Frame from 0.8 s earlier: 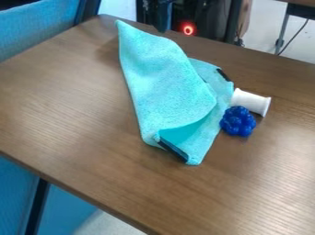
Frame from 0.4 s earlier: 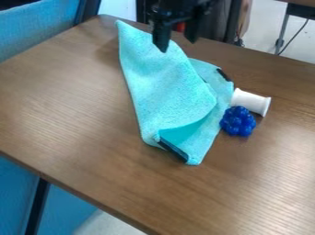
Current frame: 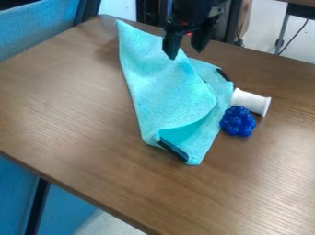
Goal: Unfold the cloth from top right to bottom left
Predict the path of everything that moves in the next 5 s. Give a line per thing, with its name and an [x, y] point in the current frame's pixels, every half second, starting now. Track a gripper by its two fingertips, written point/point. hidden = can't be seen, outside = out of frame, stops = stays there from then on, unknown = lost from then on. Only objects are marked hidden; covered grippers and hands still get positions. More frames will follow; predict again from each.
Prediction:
turquoise cloth: [174, 92] [174, 92] [174, 92] [175, 92] [175, 92] [167, 101] [158, 104] [145, 106] [142, 106] stops
black robot gripper: [172, 59]/[199, 52] [176, 64]/[201, 58] [179, 67]/[200, 61] [182, 68]/[195, 63] [185, 68]/[190, 65] [139, 68]/[146, 65] [96, 83]/[103, 80] [63, 90]/[77, 86] [49, 70]/[79, 66] [64, 87]/[103, 83] [76, 101]/[115, 97]

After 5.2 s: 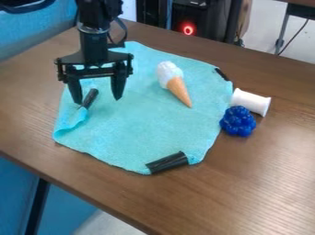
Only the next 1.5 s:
black robot gripper: [79, 104]/[117, 100] [74, 104]/[100, 102] [68, 99]/[78, 99] [36, 87]/[44, 85]

